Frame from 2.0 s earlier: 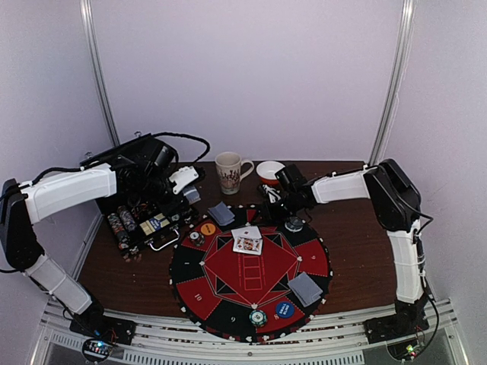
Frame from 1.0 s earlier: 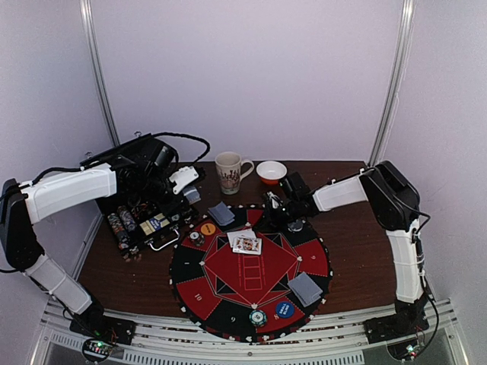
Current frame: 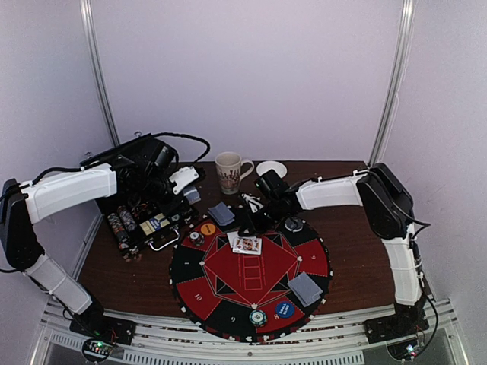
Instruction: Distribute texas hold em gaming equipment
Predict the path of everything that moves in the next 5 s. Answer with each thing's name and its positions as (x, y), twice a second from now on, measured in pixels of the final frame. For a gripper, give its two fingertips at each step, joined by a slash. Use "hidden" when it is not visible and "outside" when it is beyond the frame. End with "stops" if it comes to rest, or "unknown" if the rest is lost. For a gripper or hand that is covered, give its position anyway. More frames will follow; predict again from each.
ace playing card: (242, 238) (242, 238) (242, 238) hidden hidden (249, 229) (250, 228) stops
diamond face card: (247, 246) (247, 255) (247, 260) stops
right gripper: (239, 233)/(243, 236) (237, 246)/(243, 248) (236, 250)/(242, 252) (236, 243)/(242, 245) (238, 236)/(244, 238) (250, 239)/(255, 241) (253, 235)/(258, 238) (256, 233)/(260, 235) (251, 242)/(256, 244) (257, 251)/(260, 254) (253, 251)/(256, 254)

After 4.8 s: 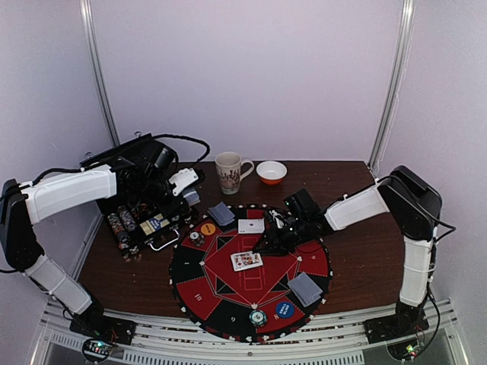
diamond face card: (247, 261) (244, 261) (249, 246) (250, 240) stops
deck of blue-backed cards: (191, 197) (191, 197) (191, 197) (191, 197) (191, 198) (192, 197) (194, 197) (198, 199) (204, 203) stops
left gripper: (192, 195)/(188, 205) (192, 195)/(188, 205) (192, 195)/(188, 205) (192, 196)/(188, 205) (192, 196)/(188, 205) (193, 196)/(189, 205) (194, 194)/(190, 204) (198, 196)/(194, 206) (203, 200)/(200, 211) stops
right gripper: (253, 250)/(256, 253) (254, 252)/(257, 256) (259, 239)/(262, 242) (261, 234)/(265, 237) (263, 236)/(266, 239) (259, 225)/(263, 229) (253, 206)/(257, 212) (237, 194)/(241, 202) (213, 188)/(217, 198) (207, 195)/(211, 203) (210, 197)/(212, 202)

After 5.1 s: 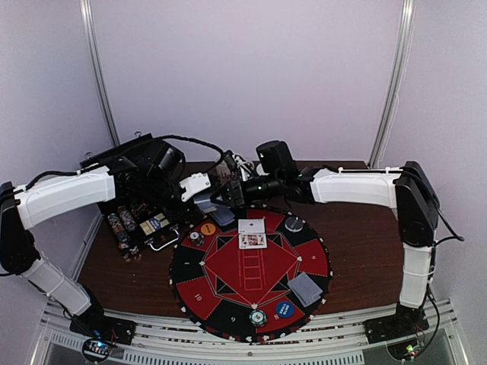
ten of diamonds card: (207, 201) (211, 200) (223, 197) (244, 204) (248, 247) (245, 264) (243, 269) (243, 269) (243, 269) (248, 265) (250, 263)
right gripper: (211, 197)/(212, 202) (216, 198)/(218, 201) (230, 195)/(232, 198) (253, 200)/(254, 204) (253, 243)/(256, 247) (249, 269)/(251, 273) (251, 258)/(253, 264) (239, 267)/(251, 272) (234, 274)/(250, 278) (242, 269)/(256, 271) (246, 268)/(260, 269)

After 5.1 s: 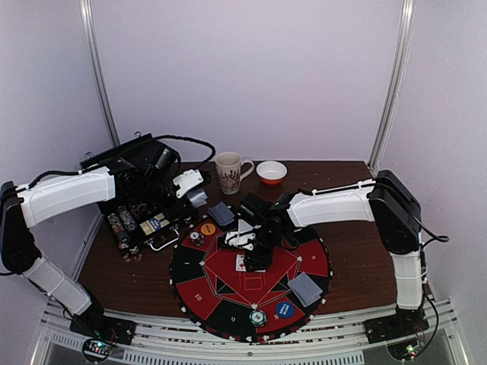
ten of diamonds card: (250, 263) (258, 256) (255, 255) stops
blue-backed playing card: hidden hidden hidden hidden hidden hidden hidden (208, 196) (209, 196) (213, 193) (225, 188)
right gripper: (246, 268)/(260, 269) (253, 261)/(267, 262) (249, 260)/(263, 261) (246, 260)/(261, 260) (248, 227)/(259, 230) (248, 172)/(252, 180) (229, 181)/(233, 190) (210, 190)/(214, 199) (211, 192)/(214, 198) (218, 191)/(220, 194) (232, 186)/(233, 190)

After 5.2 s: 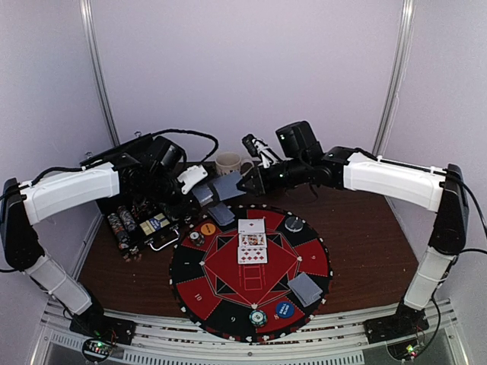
deck of blue-backed cards: (202, 195) (197, 203) (198, 205) (199, 207) (201, 209) (202, 212) (200, 215) (206, 237) (190, 274) (186, 289) (189, 290)
blue-backed playing card: (229, 186) (259, 242) (251, 272) (250, 276) stops
left gripper: (202, 192)/(196, 202) (197, 201)/(191, 210) (198, 203)/(192, 212) (199, 204)/(192, 214) (200, 207)/(194, 216) (201, 209)/(195, 219) (200, 212)/(195, 222) (201, 216)/(192, 233) (153, 199)/(149, 219) (152, 212)/(150, 230) (159, 224)/(156, 237)
right gripper: (237, 185)/(238, 188) (266, 241)/(268, 244) (258, 271)/(260, 275) (255, 275)/(263, 280) (230, 224)/(236, 232) (210, 195)/(216, 204) (203, 210)/(210, 217) (212, 228)/(216, 232) (196, 263)/(199, 267) (192, 279)/(197, 283) (198, 282)/(204, 287)

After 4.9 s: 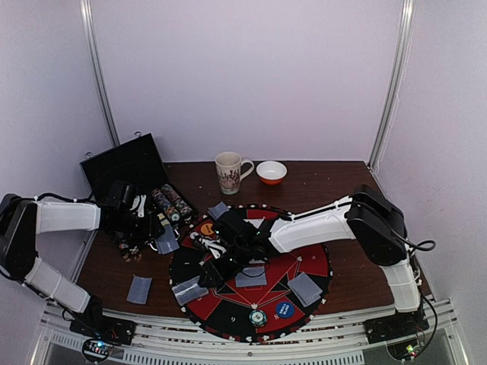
blue-backed playing card: (165, 239) (165, 239) (163, 235) (163, 192) (169, 168) (176, 190) (188, 272) (190, 291) stops
left gripper: (160, 224)/(156, 237) (158, 224)/(155, 236) (157, 224)/(154, 230) (152, 182)/(151, 186) (156, 158)/(153, 163) (160, 168)/(153, 182) (147, 199)/(147, 216) (149, 211)/(148, 228) (150, 221)/(148, 239) (156, 249)/(152, 266) (155, 280)/(137, 283)
right gripper: (198, 282)/(203, 287) (200, 281)/(206, 288) (202, 275)/(208, 286) (187, 218)/(193, 226) (179, 175)/(184, 182) (187, 192)/(190, 196) (196, 262)/(201, 265) (197, 280)/(202, 283) (194, 280)/(201, 283) (200, 258)/(207, 266) (210, 267)/(217, 271)

